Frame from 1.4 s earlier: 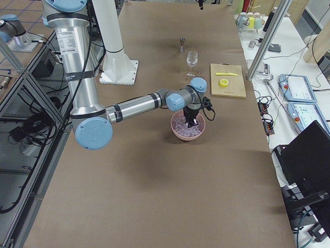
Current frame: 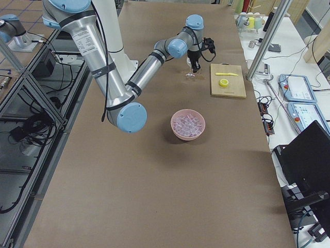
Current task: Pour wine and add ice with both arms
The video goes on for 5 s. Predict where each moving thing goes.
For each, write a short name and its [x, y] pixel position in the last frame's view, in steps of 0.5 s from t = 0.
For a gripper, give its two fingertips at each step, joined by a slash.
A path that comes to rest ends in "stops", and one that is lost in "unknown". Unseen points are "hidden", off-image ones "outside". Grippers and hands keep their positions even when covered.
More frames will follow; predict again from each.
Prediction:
clear ice cube: [195, 72] [193, 60] [191, 53] [192, 53] [192, 54] hidden hidden hidden hidden [192, 63] [192, 63]
robot's left gripper: outside outside outside/[201, 1] outside/[201, 0] outside outside outside outside outside outside outside
robot's right gripper: [193, 70]/[195, 73] [192, 57]/[193, 60] [191, 48]/[192, 51] [192, 48]/[193, 51] [191, 46]/[192, 54] [193, 44]/[194, 55] [200, 61]/[202, 73] [201, 104]/[206, 118] [197, 143]/[201, 160] [191, 156]/[194, 174] [190, 160]/[192, 179]

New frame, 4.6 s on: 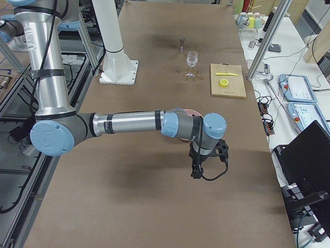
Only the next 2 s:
robot's right gripper: [191, 157]/[193, 175] [190, 160]/[191, 179] stops

